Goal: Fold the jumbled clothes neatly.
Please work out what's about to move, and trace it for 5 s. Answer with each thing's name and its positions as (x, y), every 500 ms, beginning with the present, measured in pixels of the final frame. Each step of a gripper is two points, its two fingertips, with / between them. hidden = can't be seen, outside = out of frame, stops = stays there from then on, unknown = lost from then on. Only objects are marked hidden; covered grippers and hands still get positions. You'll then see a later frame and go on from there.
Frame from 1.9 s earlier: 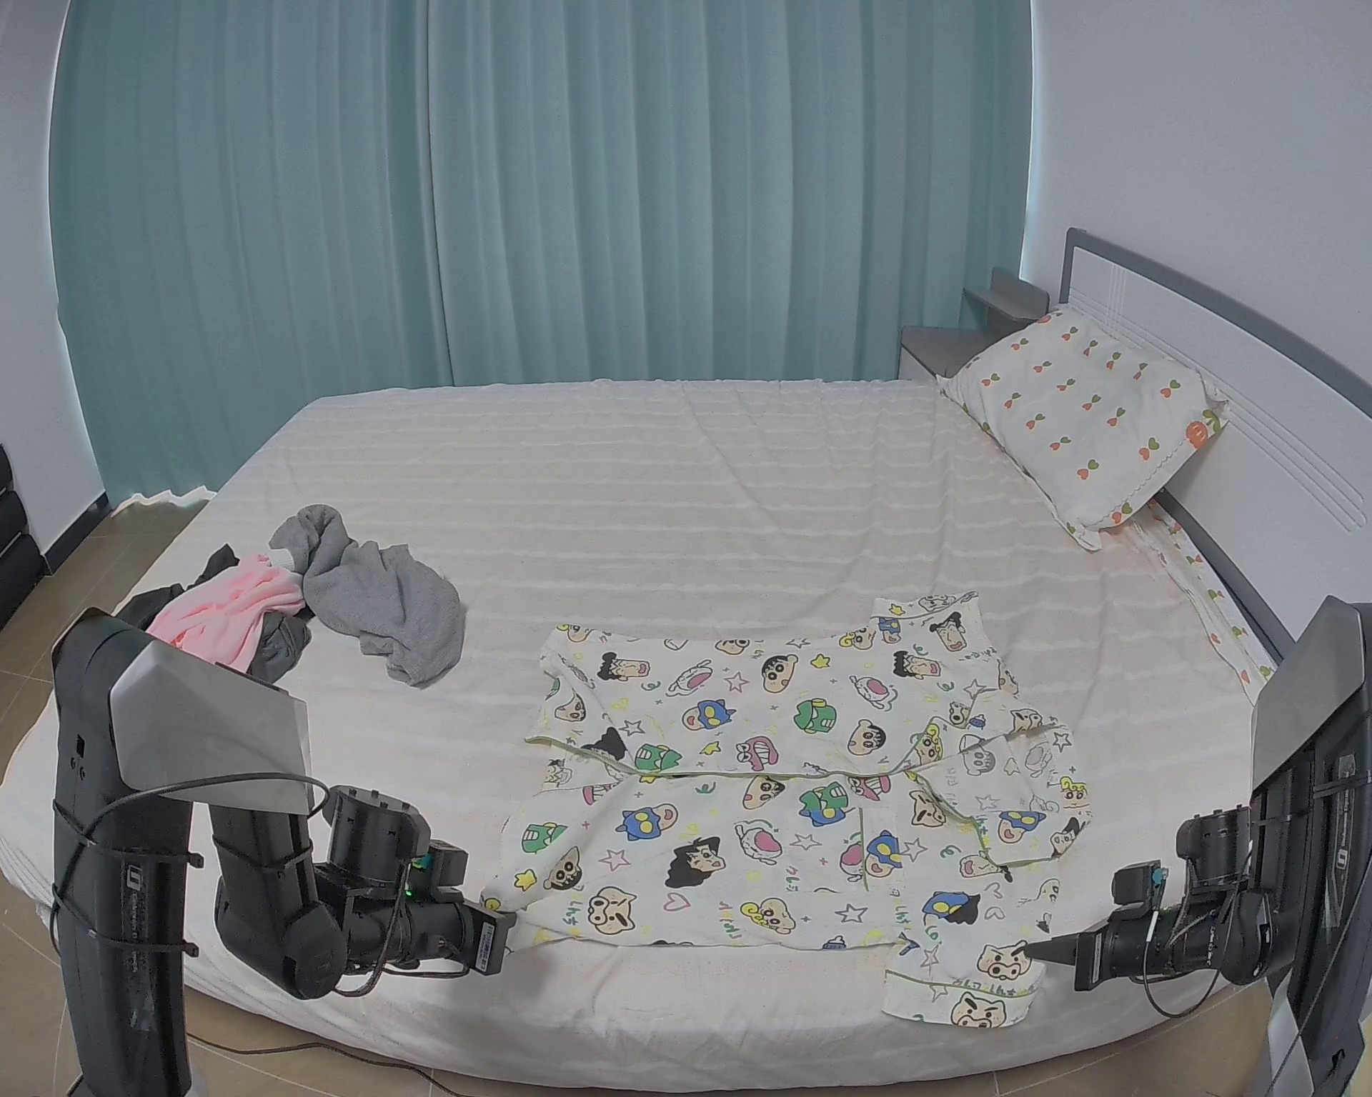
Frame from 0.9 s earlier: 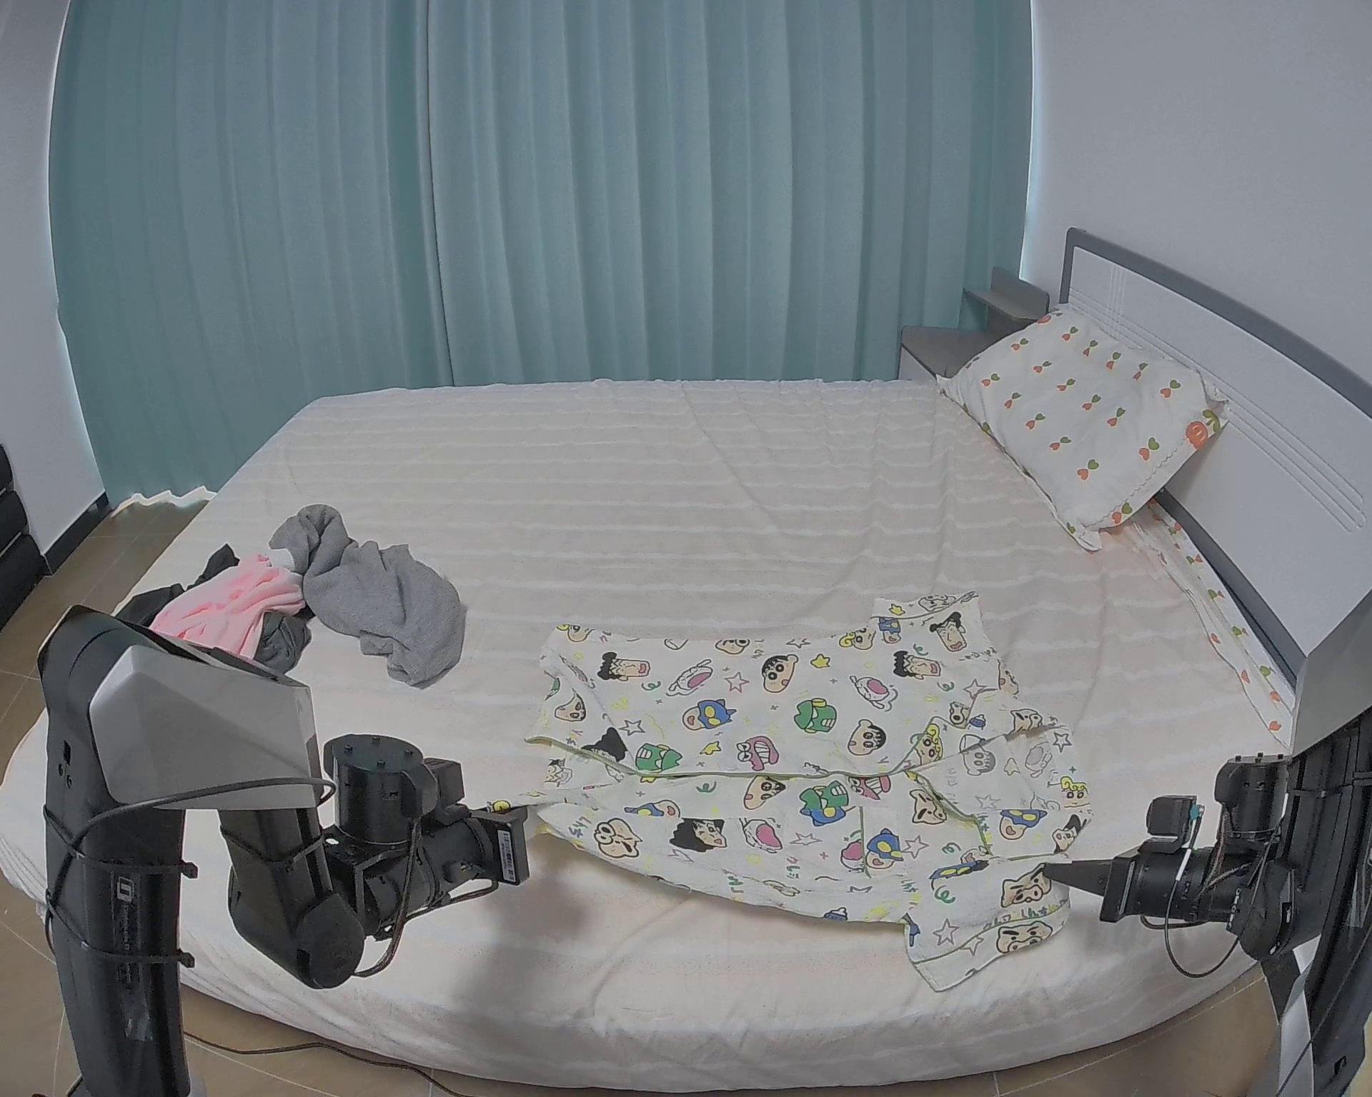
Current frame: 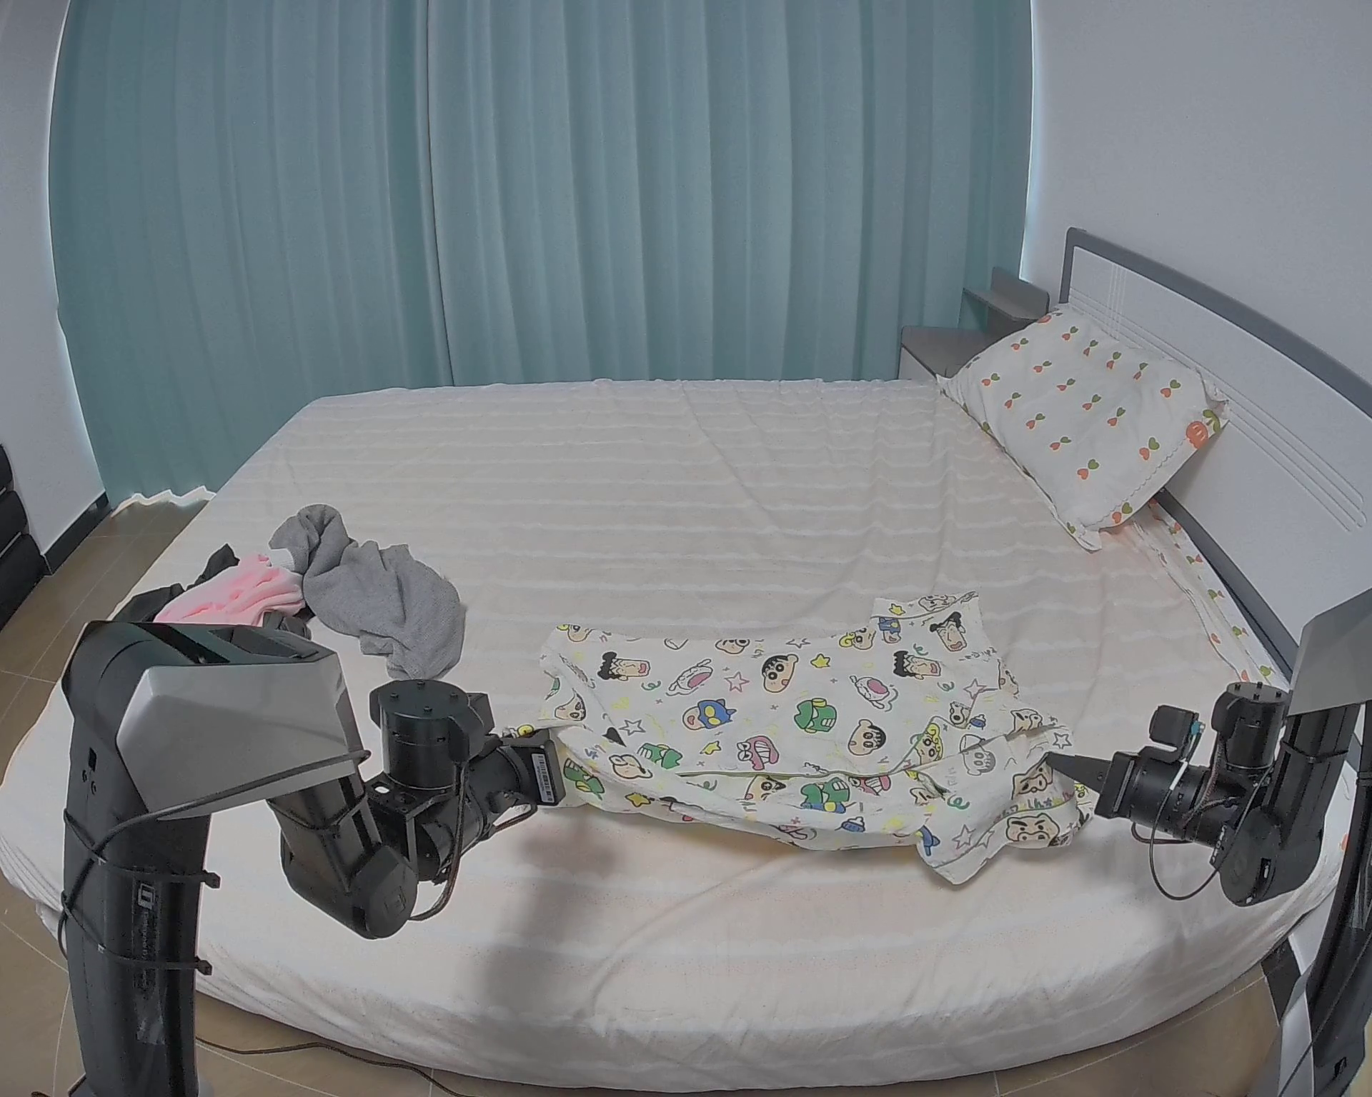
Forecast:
white cartoon-print pajama shirt: (810, 739) (808, 735) (806, 731) (806, 729) (806, 729) (806, 731) (806, 731) (806, 735) (809, 757) (811, 777) (812, 782)
robot's left gripper: (540, 730)/(543, 730) (562, 712)/(565, 711) (569, 714)/(572, 713) (575, 716)/(578, 715) (532, 729)/(606, 690) (486, 695)/(554, 642) (460, 720)/(516, 648) (437, 798)/(483, 719) (444, 819)/(493, 741) stops
robot's right gripper: (1049, 752)/(1051, 753) (1035, 731)/(1036, 731) (1031, 702)/(1032, 703) (1027, 697)/(1028, 698) (1012, 686)/(1038, 704) (1045, 659)/(1088, 697) (1030, 681)/(1068, 741) (982, 754)/(1031, 815) (968, 800)/(1023, 856) (955, 814)/(1012, 867) (953, 828)/(1013, 879)

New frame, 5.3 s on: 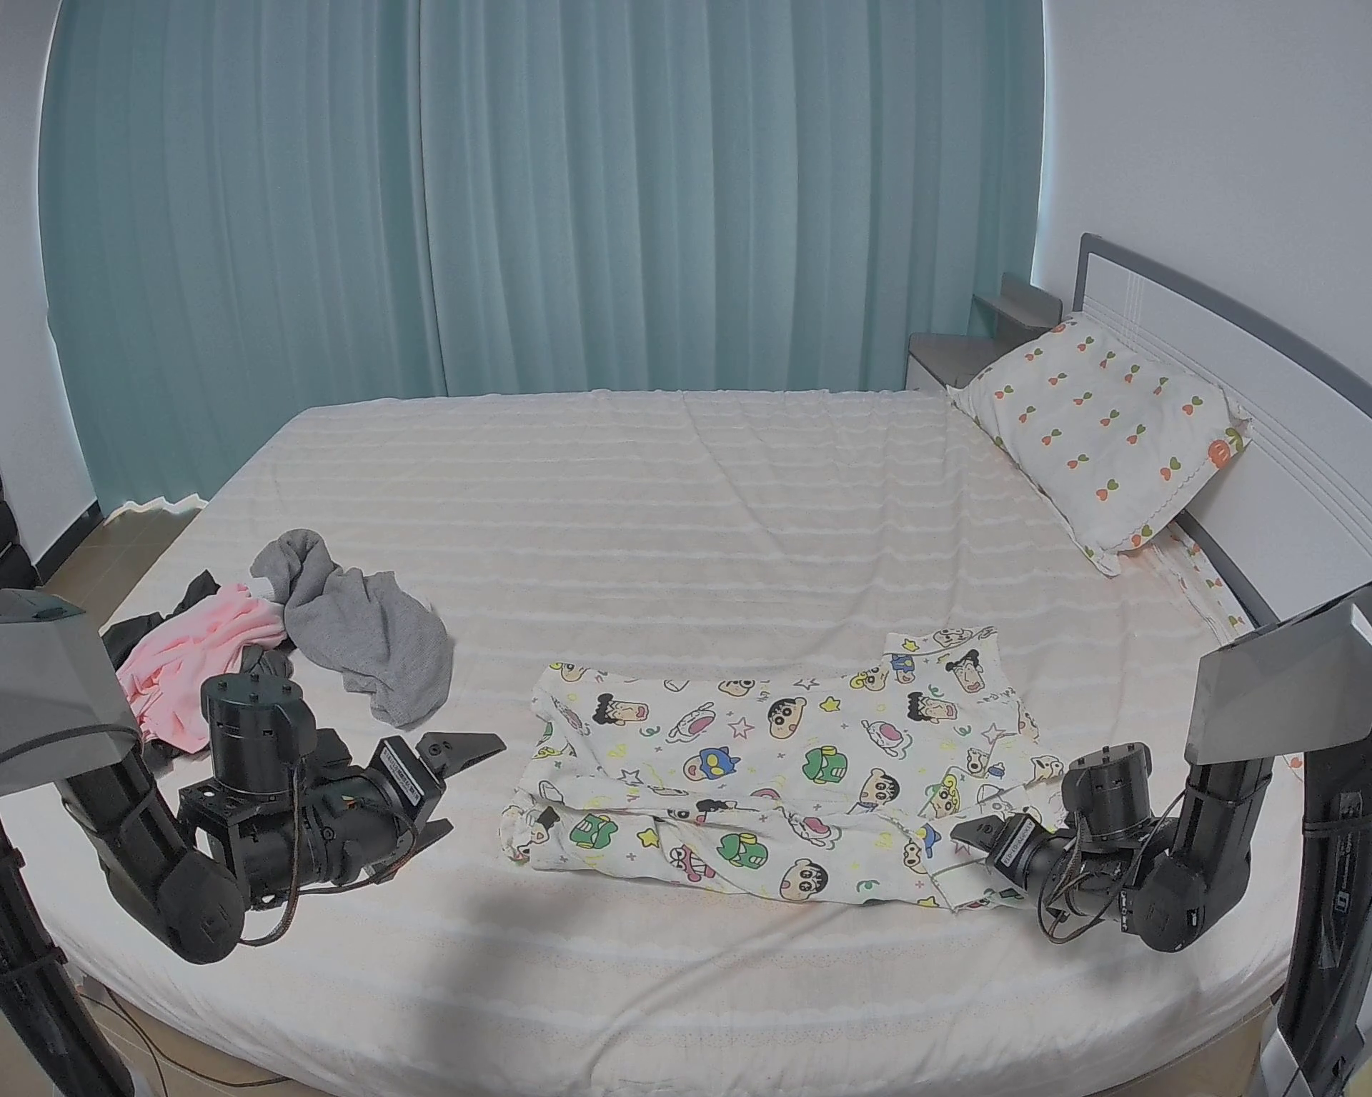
robot's right gripper: (958, 831)/(1018, 882) (957, 841)/(1018, 891) (956, 837)/(1016, 887) (994, 870)/(997, 872) (995, 835)/(998, 837) (989, 771)/(992, 774) (990, 722)/(993, 725) (997, 720)/(1000, 723) (997, 834)/(1000, 836) (985, 893)/(989, 895) (955, 882)/(1029, 923)

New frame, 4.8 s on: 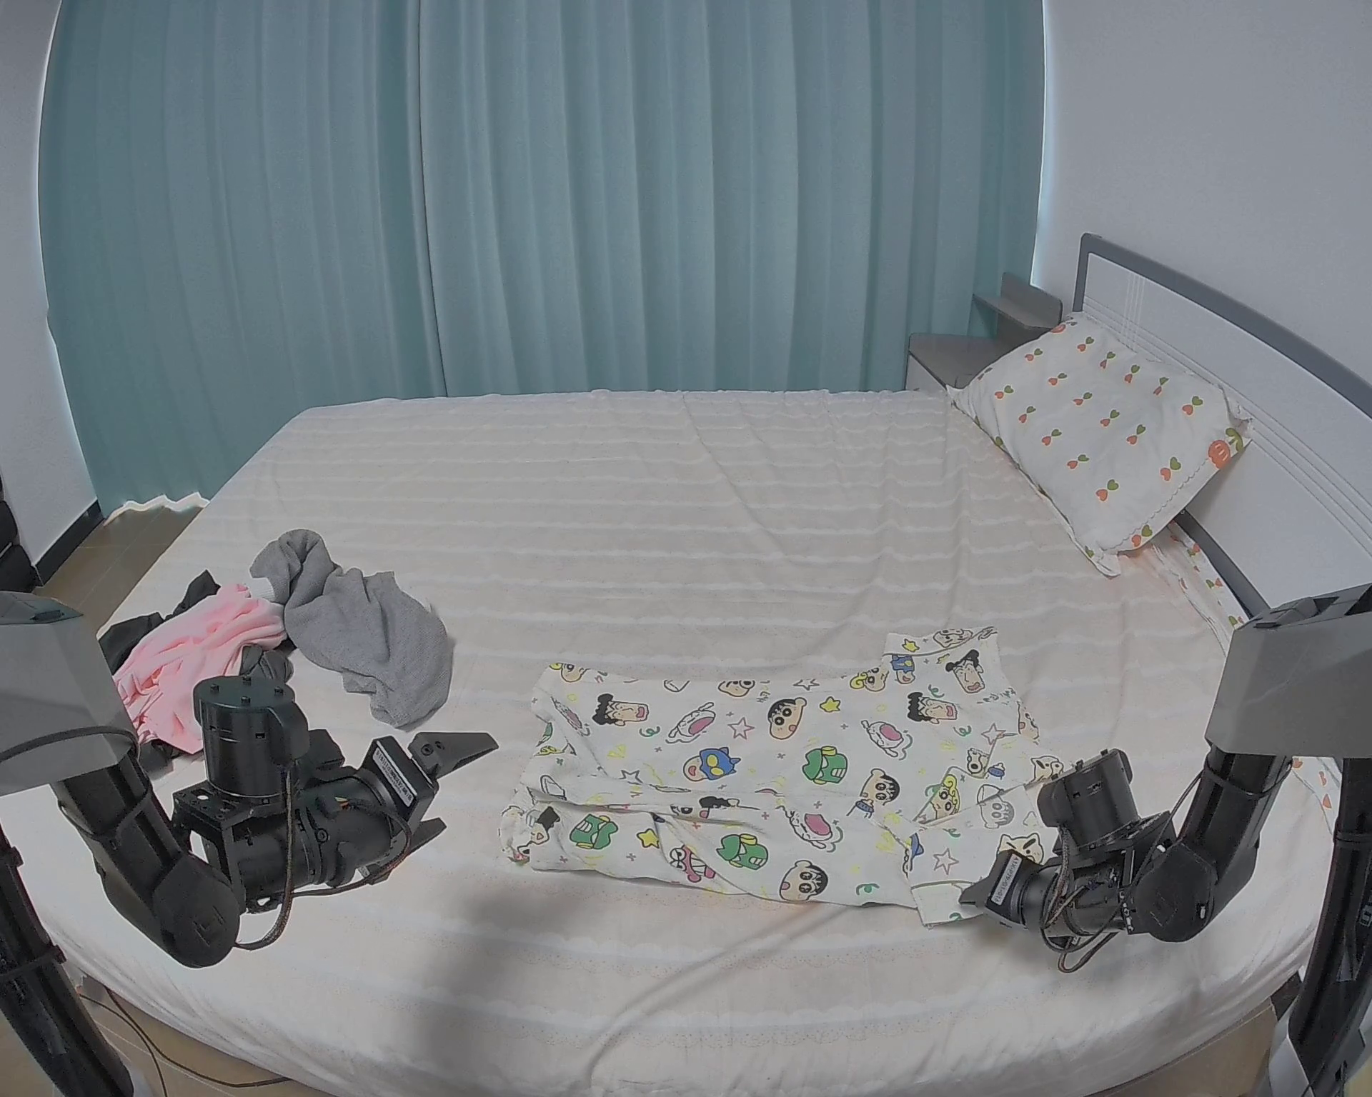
white cartoon-print pajama shirt: (812, 784) (812, 784) (812, 784) (812, 785) (813, 792) (815, 816) stops
robot's left gripper: (441, 821)/(490, 744) (441, 821)/(490, 744) (441, 822)/(490, 745) (442, 823)/(491, 747) (455, 811)/(506, 736) (489, 831)/(557, 765) (532, 833)/(613, 777) (532, 833)/(621, 791) (546, 831)/(640, 804) (548, 846)/(644, 823) (545, 772)/(634, 739)
robot's right gripper: (961, 893)/(1011, 920) (957, 826)/(1025, 877) (935, 830)/(1007, 865) (946, 839)/(1019, 871) (979, 817)/(1051, 855) (992, 815)/(1058, 853) (993, 808)/(1053, 849) (991, 823)/(1050, 861) stops

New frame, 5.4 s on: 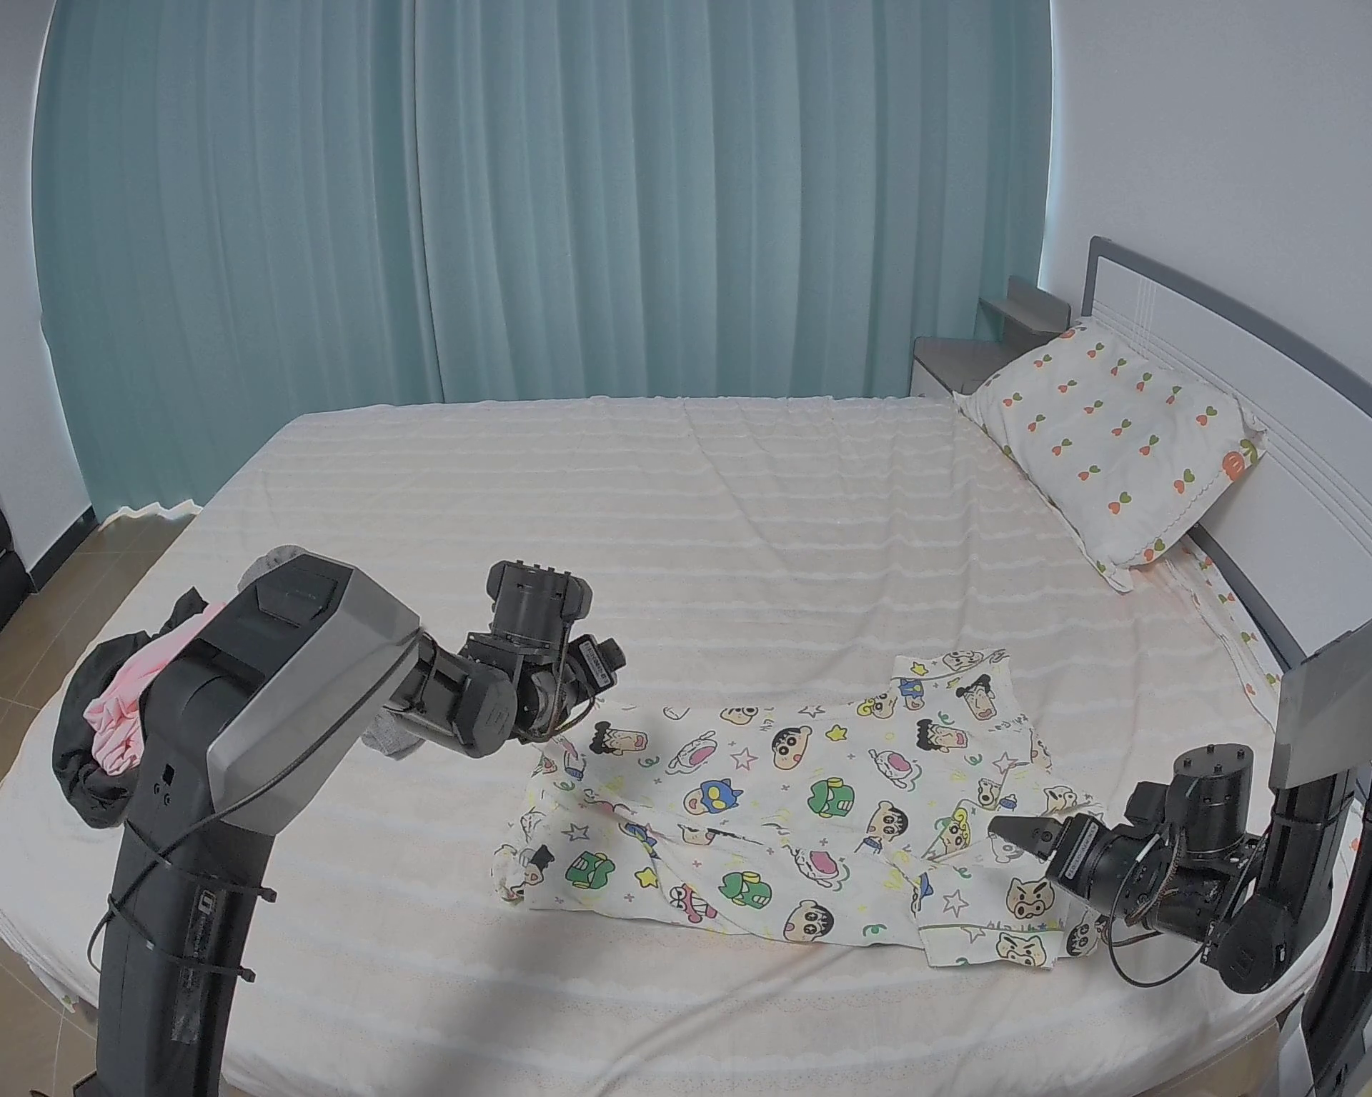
robot's left gripper: (529, 702)/(608, 659) (506, 767)/(586, 745) (517, 795)/(595, 805) (543, 812)/(622, 826) (559, 804)/(636, 825) (543, 817)/(621, 848) (555, 831)/(635, 858) (578, 848)/(623, 863) (569, 855)/(573, 856) (534, 871)/(538, 872) (513, 882)/(517, 883)
robot's right gripper: (996, 823)/(1053, 862) (998, 822)/(1055, 862) (1001, 820)/(1057, 860) (1001, 818)/(1057, 857) (1001, 815)/(1057, 854) (1002, 812)/(1058, 851) (1004, 808)/(1060, 847) (1004, 807)/(1060, 847) (1005, 806)/(1061, 846) (1005, 808)/(1060, 848) (1029, 815)/(1088, 843)

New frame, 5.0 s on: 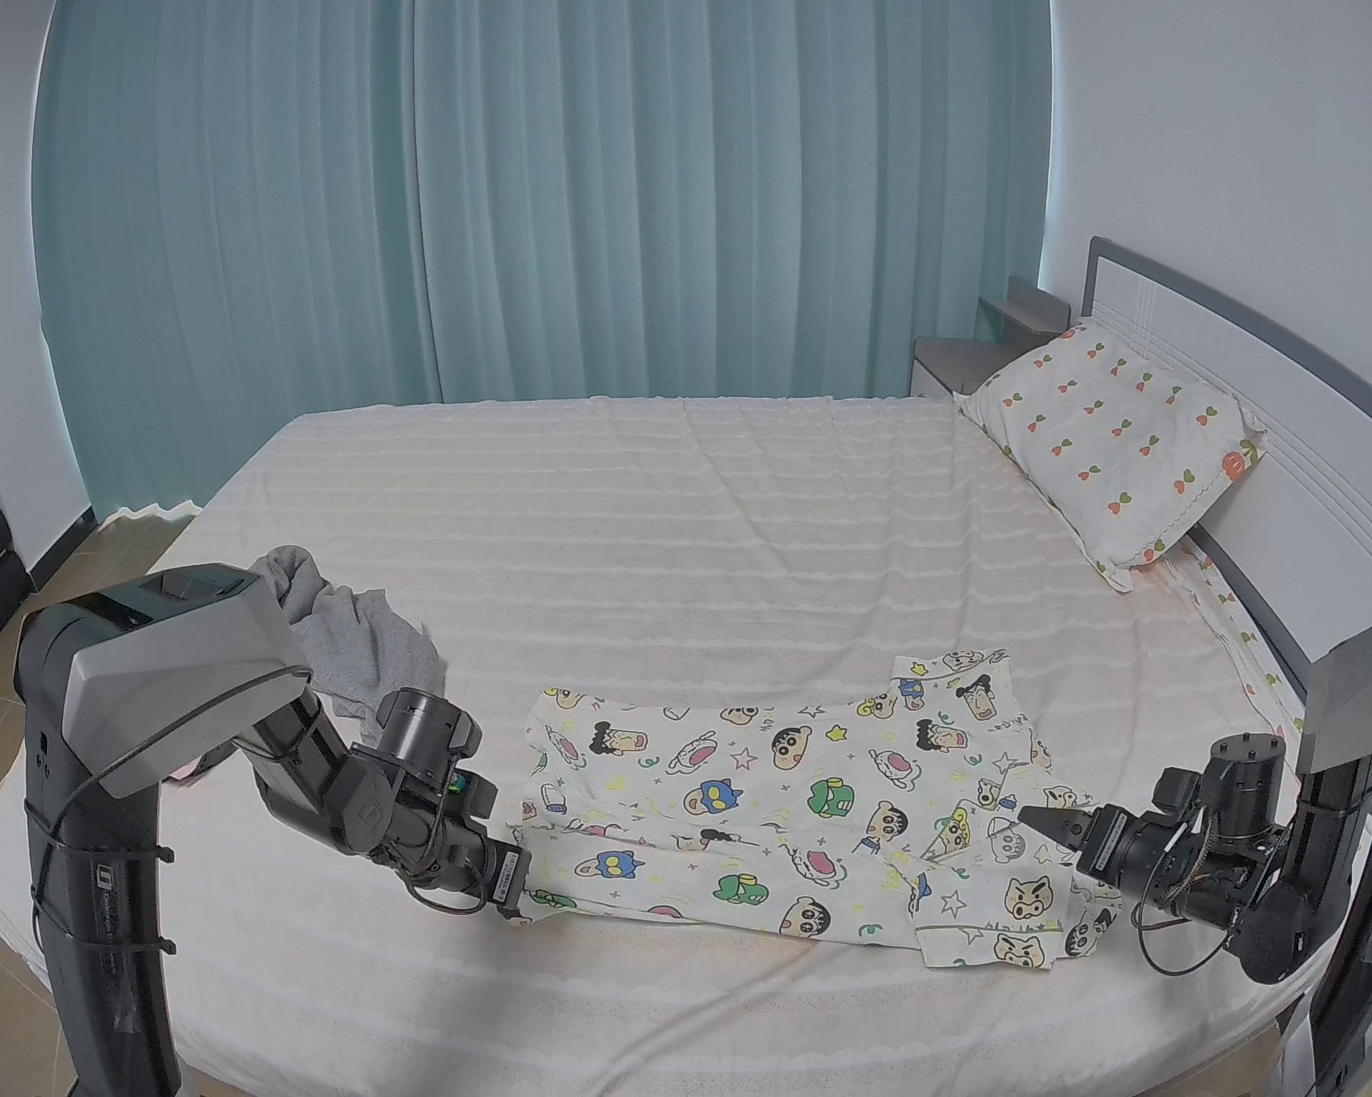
robot's left gripper: (513, 882)/(517, 883) (511, 884)/(515, 885) (513, 883)/(517, 884) (513, 884)/(518, 886) (512, 887)/(516, 888) (509, 891)/(513, 892) (509, 892)/(512, 893) (498, 893)/(502, 894) (490, 878)/(494, 879) (513, 794)/(517, 794) (516, 775)/(568, 761)
robot's right gripper: (1029, 815)/(1088, 843) (1025, 887)/(1089, 888) (1015, 860)/(1076, 850) (1025, 875)/(1049, 869) (1040, 857)/(1043, 856) (1047, 798)/(1050, 798) (1047, 792)/(1049, 792) (1043, 807)/(1046, 806) (1041, 813)/(1045, 812) (1030, 799)/(1090, 795) (1056, 772)/(1111, 784)

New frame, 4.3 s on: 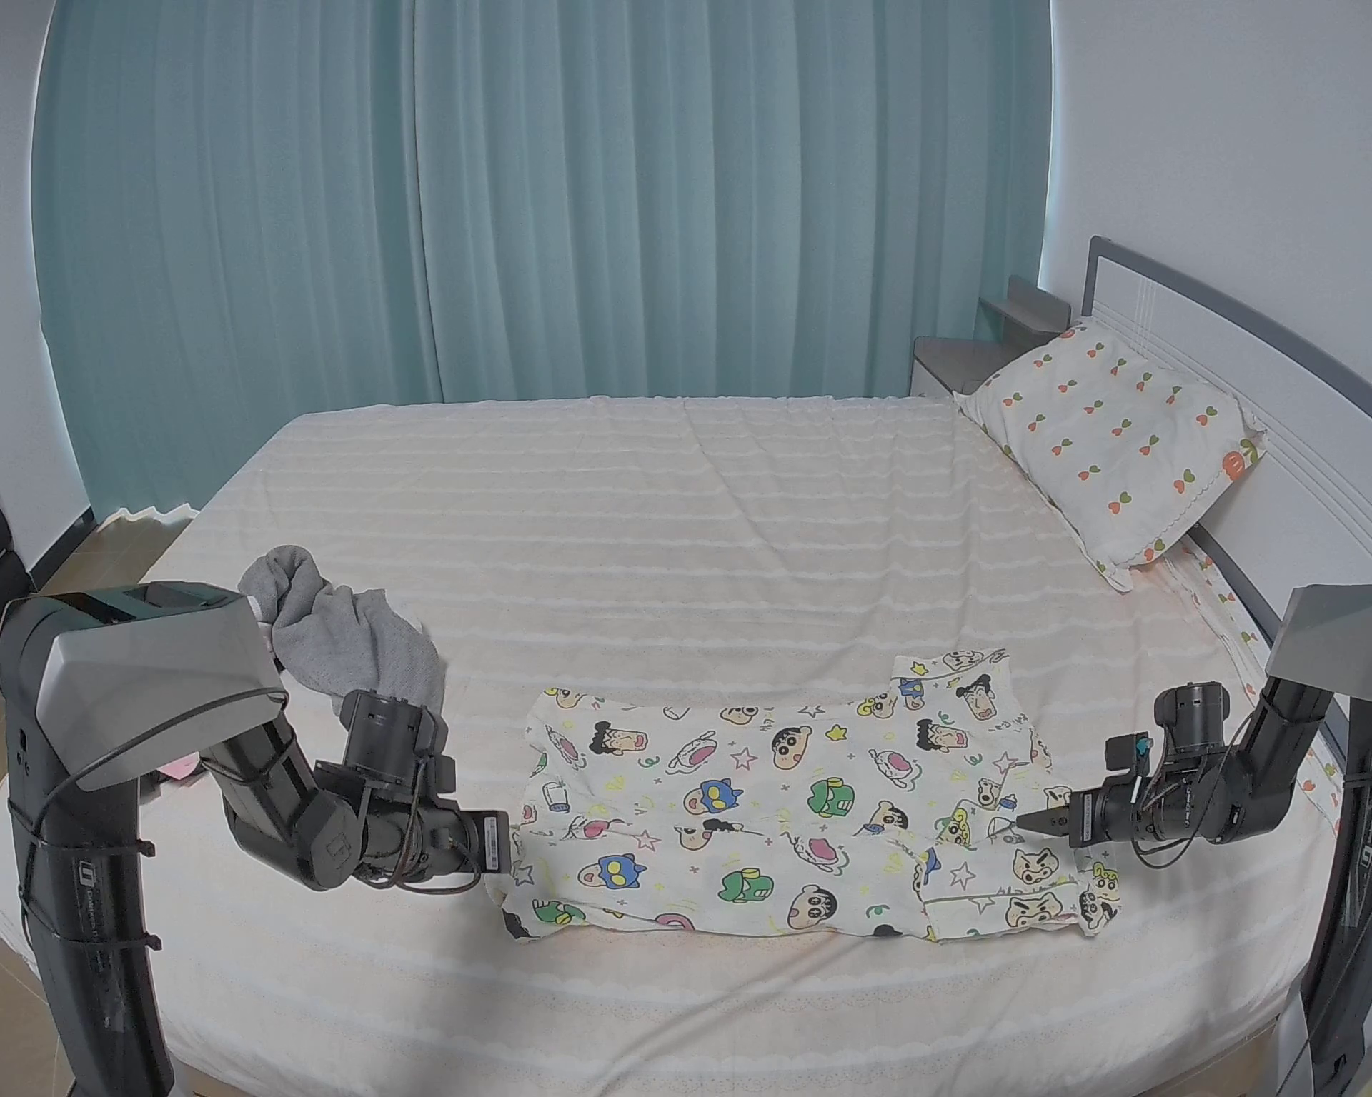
robot's left gripper: (504, 836)/(508, 835) (529, 773)/(535, 772) (512, 793)/(597, 774) (515, 805)/(598, 804) (536, 812)/(572, 811) (531, 824)/(535, 824) (525, 805)/(530, 805) (482, 803)/(569, 793) (481, 755)/(568, 727) (494, 723)/(579, 694) (514, 706)/(594, 682)
robot's right gripper: (1016, 819)/(1070, 808) (1049, 788)/(1108, 795) (1050, 802)/(1106, 814) (1041, 824)/(1097, 835) (1039, 827)/(1096, 837) (1037, 829)/(1094, 839) (1034, 833)/(1091, 841) stops

